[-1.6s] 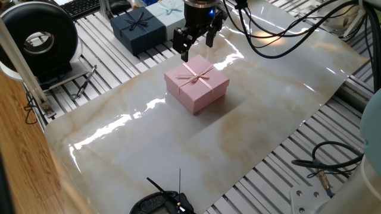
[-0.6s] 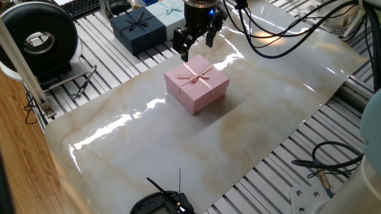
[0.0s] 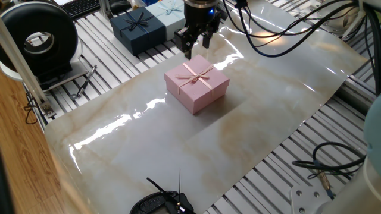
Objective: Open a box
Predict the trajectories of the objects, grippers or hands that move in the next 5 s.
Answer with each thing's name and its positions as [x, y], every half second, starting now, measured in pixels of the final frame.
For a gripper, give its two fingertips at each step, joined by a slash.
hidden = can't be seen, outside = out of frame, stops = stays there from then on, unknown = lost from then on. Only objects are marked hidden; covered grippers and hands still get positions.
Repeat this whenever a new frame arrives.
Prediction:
gripper: [196, 54]/[196, 54] [196, 47]/[196, 46] [195, 46]/[196, 45] [195, 46]/[196, 45] [195, 46]/[196, 46] [195, 47]/[195, 46] [195, 47]/[196, 47] [198, 46]/[198, 46] [186, 52]/[187, 52] [178, 60]/[189, 53] [180, 63]/[191, 55]

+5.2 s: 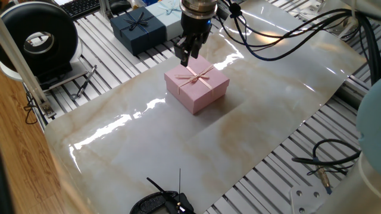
gripper: [183, 64]/[193, 57] [188, 64]/[196, 55] [194, 66]/[200, 56] [197, 68]/[202, 58] [198, 70]/[202, 60] [199, 73]/[202, 63] [200, 73]/[202, 63] [196, 74]/[197, 63] [194, 75]/[195, 65] [195, 78]/[194, 67] [198, 79]/[197, 69]

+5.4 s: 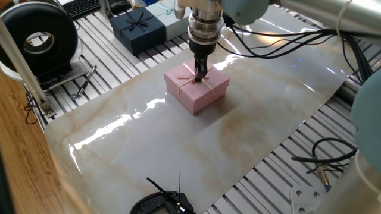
pink box lid with ribbon bow: [197, 80] [197, 80] [196, 82] [197, 82] [197, 81] [191, 81] [183, 82] [175, 84] [160, 89] [149, 97] [144, 104]
gripper: [198, 80]/[197, 70] [196, 80]/[196, 74] [196, 78]/[196, 77] [197, 75]/[197, 75] [195, 71]/[195, 71] [190, 71]/[190, 71] [180, 74]/[180, 74] [168, 76]/[169, 76] [157, 80]/[157, 79] [145, 87]/[145, 87] [138, 95]/[138, 95]

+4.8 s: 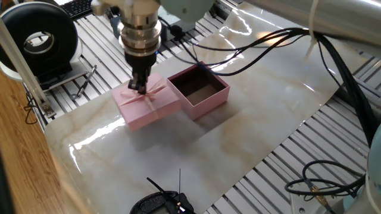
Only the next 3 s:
pink box lid with ribbon bow: [146, 102] [141, 107] [148, 114] [150, 118] [150, 120] stops
gripper: [142, 92]/[142, 91] [137, 100]/[137, 99] [143, 106]/[143, 105] [148, 110]/[148, 109] [146, 117]/[148, 106] [145, 115]/[148, 104] [144, 106]/[144, 106]

